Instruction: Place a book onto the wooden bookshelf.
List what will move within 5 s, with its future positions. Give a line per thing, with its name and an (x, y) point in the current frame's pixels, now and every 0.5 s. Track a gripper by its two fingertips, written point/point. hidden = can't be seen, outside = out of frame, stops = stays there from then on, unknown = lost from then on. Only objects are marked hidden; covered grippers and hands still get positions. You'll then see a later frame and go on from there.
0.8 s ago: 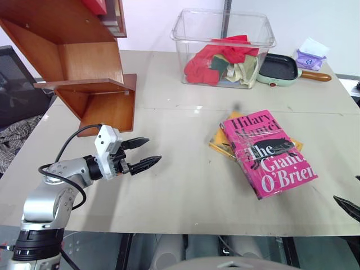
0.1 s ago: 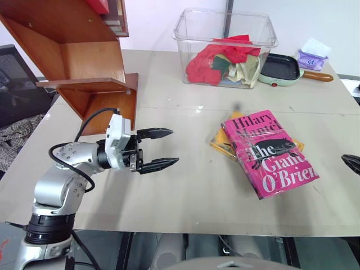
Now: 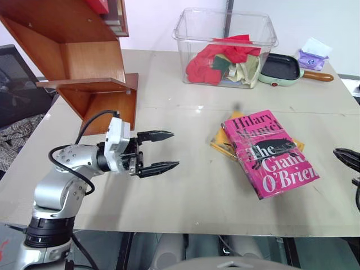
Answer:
pink book: (267, 154) (269, 155) (259, 156) (259, 158) (258, 157) (258, 156) (259, 157) (261, 156) (241, 114) (217, 61) (149, 46)
yellow book: (258, 144) (260, 145) (258, 146) (260, 148) (259, 148) (260, 147) (261, 148) (264, 148) (265, 150) (267, 151) (263, 149)
left gripper: (174, 134)/(179, 163) (175, 140)/(179, 171) (178, 140)/(184, 170) (178, 148)/(185, 176) (179, 153)/(184, 178) (198, 157)/(207, 169) (226, 156)/(235, 155) (236, 155)/(242, 152) (217, 119)/(223, 120) (193, 74)/(197, 80) (138, 49)/(141, 59)
right gripper: (333, 151)/(335, 148) (297, 138)/(299, 137) (276, 149)/(282, 146) (309, 161)/(323, 144) (342, 187)/(355, 164) (337, 180)/(347, 144) (337, 177)/(347, 140) (335, 179)/(346, 141) (316, 164)/(328, 128) (292, 145)/(307, 111) (282, 132)/(297, 99)

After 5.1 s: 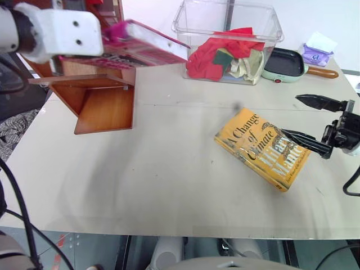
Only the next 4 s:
pink book: (128, 46) (107, 46) (99, 51) (91, 55) (87, 57) (88, 65) (88, 67) stops
yellow book: (263, 148) (251, 145) (254, 145) (256, 146) (258, 146) stops
left gripper: (120, 48)/(123, 58) (100, 47)/(101, 57) (93, 51)/(94, 62) (85, 56)/(86, 66) (82, 57)/(84, 69) (89, 58)/(94, 80) (113, 86)/(120, 107) (142, 120)/(151, 139) (156, 152)/(167, 168)
right gripper: (280, 130)/(295, 97) (281, 132)/(296, 98) (277, 129)/(293, 95) (274, 126)/(289, 91) (272, 122)/(289, 86) (274, 123)/(292, 87) (286, 137)/(305, 105) (301, 155)/(320, 127) (320, 177)/(339, 154)

